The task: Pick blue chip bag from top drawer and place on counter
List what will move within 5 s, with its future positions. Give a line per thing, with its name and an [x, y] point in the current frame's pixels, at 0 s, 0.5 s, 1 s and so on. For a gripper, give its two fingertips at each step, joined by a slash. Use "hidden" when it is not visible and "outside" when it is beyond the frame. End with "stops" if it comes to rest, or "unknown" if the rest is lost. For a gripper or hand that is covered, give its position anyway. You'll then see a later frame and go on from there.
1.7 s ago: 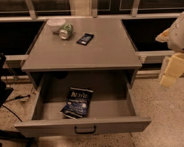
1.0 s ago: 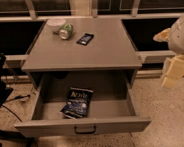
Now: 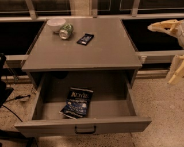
robot gripper: [148, 28]/[168, 86] [147, 27]/[168, 87] [147, 25]/[162, 87] [147, 21]/[156, 85] [144, 22]/[150, 85] [137, 25]/[143, 85] [123, 29]/[135, 81] [110, 35]/[129, 77] [104, 42]/[126, 78] [99, 49]/[124, 81] [97, 55]/[122, 86]

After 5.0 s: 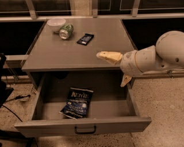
robot gripper: [97, 55]/[122, 86] [97, 59]/[121, 89] [94, 61]/[119, 90] [92, 64]/[118, 90] [88, 68]/[115, 93] [86, 73]/[111, 97] [85, 75]/[107, 100] [87, 78]/[103, 103] [83, 86]/[95, 103] [79, 92]/[89, 103] [77, 94]/[90, 105]

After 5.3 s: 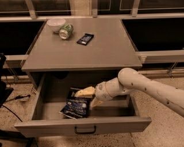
robot gripper: [75, 95]/[91, 107] [77, 97]/[91, 108] [78, 97]/[91, 107] [80, 96]/[91, 107] [80, 96]/[91, 107] [80, 95]/[90, 107] [80, 94]/[90, 107] [79, 93]/[89, 107] [78, 92]/[88, 107] [77, 92]/[87, 106] [76, 95]/[85, 106]

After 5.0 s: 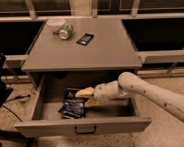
blue chip bag: [74, 103] [74, 103] [74, 103] [74, 103] [73, 103] [71, 103] [70, 103] [71, 103] [76, 101] [85, 99] [89, 99]
robot gripper: [76, 95]/[85, 106] [74, 97]/[85, 107] [72, 100]/[85, 107] [71, 101]/[85, 107] [71, 103]/[85, 107] [74, 105]/[80, 107] [76, 108]/[78, 108] [73, 108]/[80, 108] [67, 105]/[85, 108] [63, 103]/[91, 107] [62, 102]/[95, 107]

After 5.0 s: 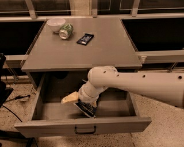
blue chip bag: [89, 99] [83, 101] [77, 103] [73, 104] [74, 103] [75, 97] [75, 89] [79, 86] [85, 85] [92, 85] [92, 74]
robot gripper: [62, 102]/[95, 107] [67, 104]/[90, 107] [72, 106]/[84, 107] [76, 107]/[80, 107] [77, 106]/[80, 106] [78, 99]/[81, 99] [78, 92]/[81, 92] [82, 87]/[85, 88] [88, 85]/[92, 85] [95, 82]/[100, 83] [95, 70]/[101, 71]

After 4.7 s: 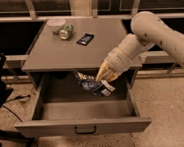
blue chip bag: [94, 84] [91, 69] [87, 53] [84, 48] [80, 48] [75, 44] [73, 42] [73, 43] [73, 47] [73, 50] [72, 51]
robot gripper: [97, 81]/[102, 82] [94, 65]/[100, 66] [91, 49]/[98, 50] [89, 46]/[95, 47] [85, 47]/[89, 49] [80, 45]/[85, 46] [78, 43]/[82, 45] [77, 45]/[81, 46] [77, 50]/[81, 51] [76, 53]/[80, 54] [76, 53]/[80, 54]

